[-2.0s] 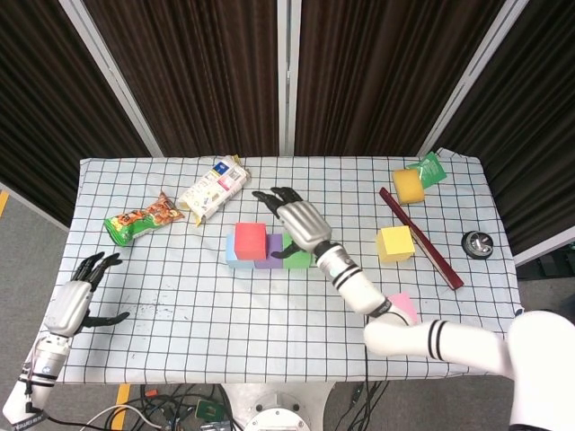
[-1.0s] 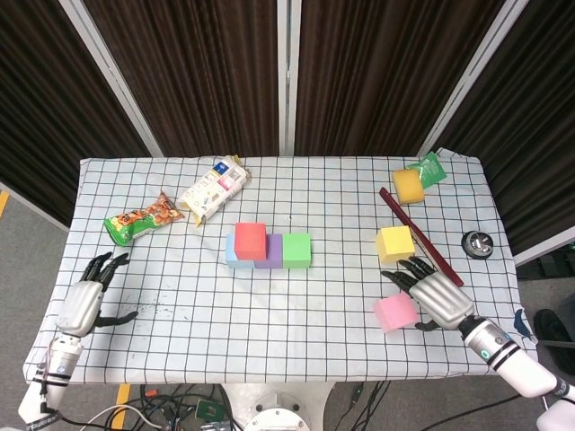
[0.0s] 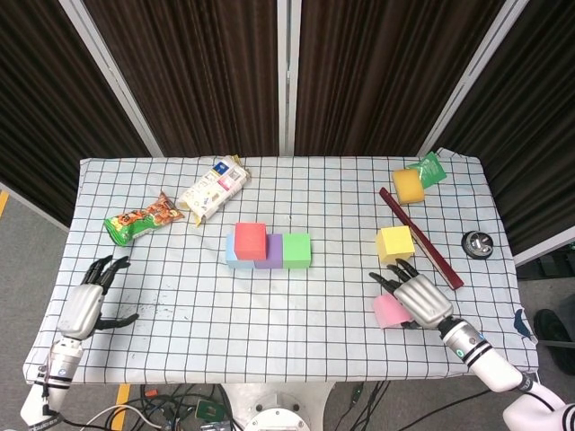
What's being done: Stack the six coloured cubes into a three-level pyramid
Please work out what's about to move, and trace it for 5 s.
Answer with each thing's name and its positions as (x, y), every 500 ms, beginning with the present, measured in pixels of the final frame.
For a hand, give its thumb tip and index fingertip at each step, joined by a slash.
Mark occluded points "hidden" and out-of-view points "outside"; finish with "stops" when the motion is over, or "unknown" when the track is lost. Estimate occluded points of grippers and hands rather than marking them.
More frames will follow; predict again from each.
pink cube: (394, 310) (367, 250) (321, 242) (294, 238) stops
right robot hand: (402, 324)/(370, 274) (374, 268)/(354, 206) (325, 259)/(302, 199) (296, 255)/(274, 196) (296, 255)/(276, 196) (298, 253)/(278, 195) (301, 255)/(281, 197) (300, 256)/(281, 198) (301, 254)/(285, 194) (307, 253)/(299, 190) (310, 258)/(307, 195)

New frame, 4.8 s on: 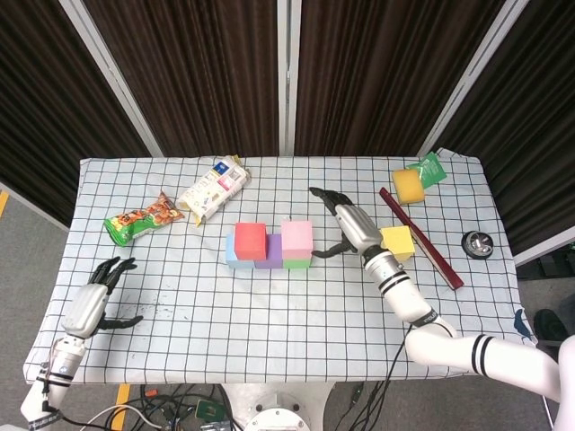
pink cube: (296, 240) (296, 240) (297, 242) (295, 238) (288, 241) (285, 242) stops
right robot hand: (313, 253)/(310, 189) (305, 264)/(302, 206) (299, 257)/(299, 198) (296, 252)/(296, 192) (290, 255)/(288, 196) (288, 255)/(286, 196) stops

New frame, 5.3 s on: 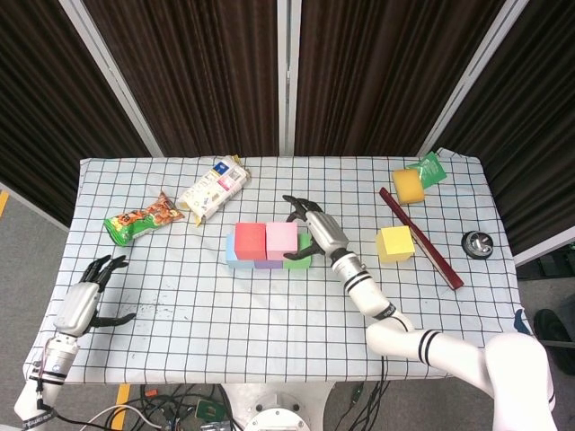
right robot hand: (284, 255)/(283, 197) (284, 255)/(283, 197) (283, 255)/(282, 197) (283, 255)/(283, 197) (282, 255)/(282, 197) (282, 255)/(281, 198) (283, 254)/(281, 198) (284, 258)/(280, 200) (318, 243)/(314, 179) (387, 245)/(377, 187) (415, 256)/(400, 205)

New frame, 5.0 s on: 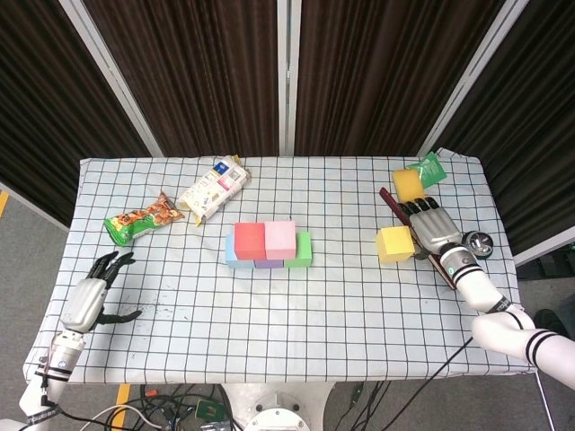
yellow cube: (395, 244) (394, 244) (386, 233) (323, 211) (281, 208) (271, 225) (266, 228) (260, 224) stops
left robot hand: (141, 312)/(136, 260) (139, 313)/(133, 261) (139, 312)/(132, 260) (141, 309)/(134, 258) (143, 308)/(135, 256) (143, 306)/(134, 255) (140, 305)/(131, 253) (136, 304)/(127, 252) stops
right robot hand: (415, 256)/(400, 205) (402, 259)/(382, 207) (394, 246)/(376, 191) (331, 225)/(313, 161) (287, 223)/(268, 154) (274, 239)/(253, 173) (270, 242)/(244, 179) (264, 238)/(236, 176) stops

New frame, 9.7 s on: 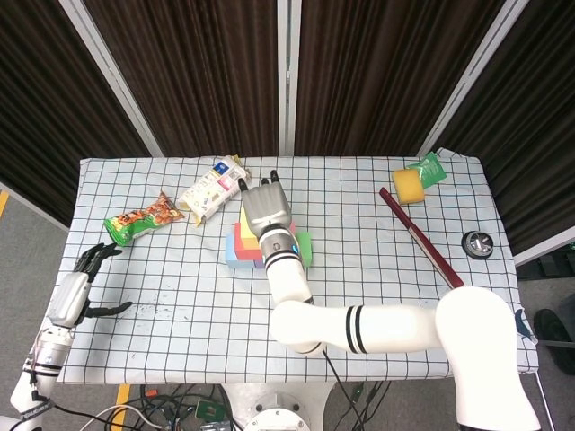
right robot hand: (262, 242)/(240, 180) (262, 242)/(240, 180) (262, 242)/(240, 181) (260, 244)/(239, 182) (260, 244)/(239, 183) (260, 245)/(240, 183) (259, 245)/(239, 181) (274, 236)/(259, 171) (316, 229)/(309, 165) (334, 239)/(332, 183) (325, 242)/(325, 189)

